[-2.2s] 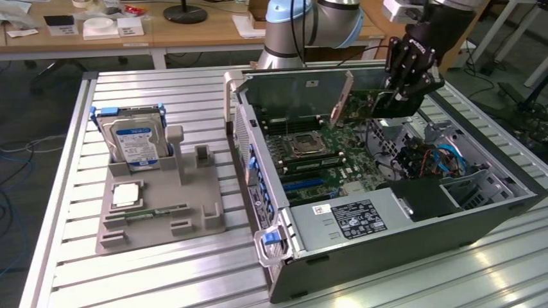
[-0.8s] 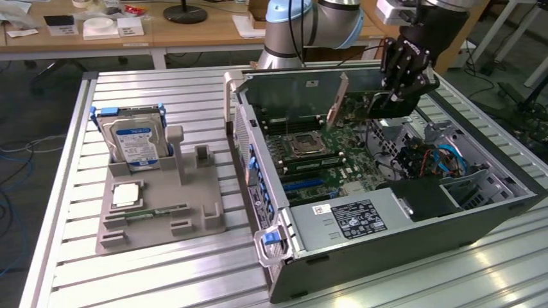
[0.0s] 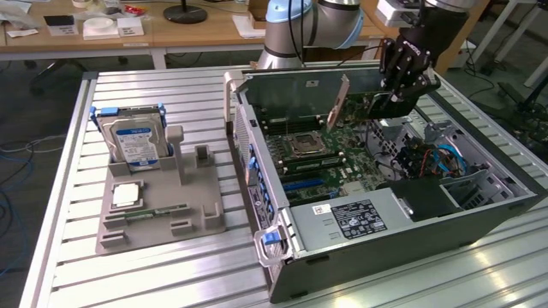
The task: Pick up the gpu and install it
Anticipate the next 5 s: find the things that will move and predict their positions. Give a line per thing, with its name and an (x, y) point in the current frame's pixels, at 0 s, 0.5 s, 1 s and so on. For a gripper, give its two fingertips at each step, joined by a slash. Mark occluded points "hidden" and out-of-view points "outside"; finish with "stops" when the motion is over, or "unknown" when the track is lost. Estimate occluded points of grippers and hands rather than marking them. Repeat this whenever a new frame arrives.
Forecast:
graphics card: (373, 104) (373, 105) (373, 105) (373, 105) (373, 105) (372, 108) (370, 110) (367, 114) (364, 118) stops
gripper: (381, 101)/(386, 107) (381, 101)/(386, 107) (381, 101)/(386, 107) (381, 101)/(386, 107) (381, 102)/(385, 108) (379, 104)/(383, 110) (377, 107)/(382, 113) (375, 109)/(380, 116) (372, 113)/(376, 119) stops

